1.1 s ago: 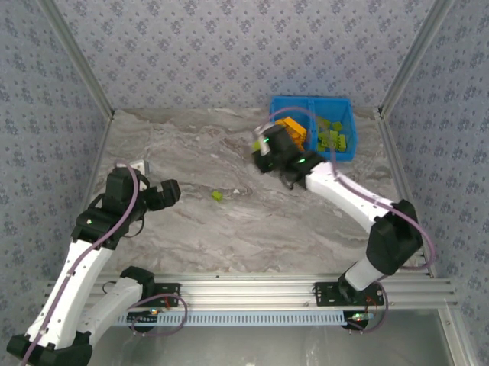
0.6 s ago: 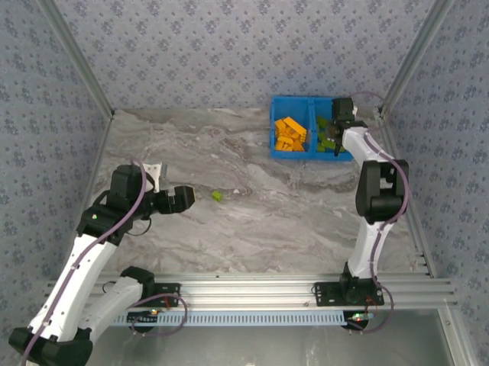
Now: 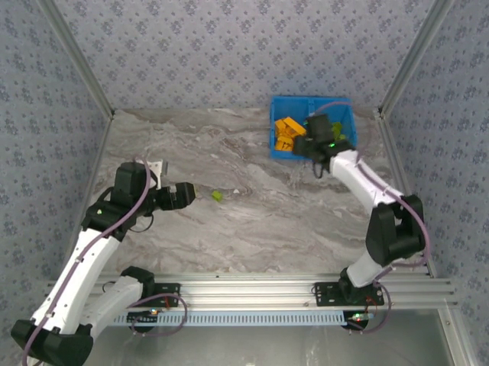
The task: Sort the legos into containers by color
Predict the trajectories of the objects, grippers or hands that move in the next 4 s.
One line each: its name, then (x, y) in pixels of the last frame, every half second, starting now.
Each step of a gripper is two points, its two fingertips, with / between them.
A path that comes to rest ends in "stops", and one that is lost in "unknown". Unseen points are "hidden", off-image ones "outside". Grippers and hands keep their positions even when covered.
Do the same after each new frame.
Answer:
small green lego brick: (217, 195) hidden hidden hidden hidden (324, 123) stops
robot's left gripper: (166, 193)/(191, 190) (156, 195)/(183, 191) (153, 201)/(180, 196) (169, 196)/(193, 194) (184, 191)/(204, 194) (151, 185)/(180, 183) (129, 195)/(158, 190) (135, 184)/(161, 181) (137, 179)/(163, 176)
robot's right gripper: (299, 145)/(316, 147) (212, 196)/(230, 189) (216, 198)/(221, 196) (289, 136)/(295, 136) (331, 114)/(341, 117) (326, 137)/(342, 142) (330, 192)/(358, 197) (335, 178)/(361, 182) (327, 174)/(353, 176)

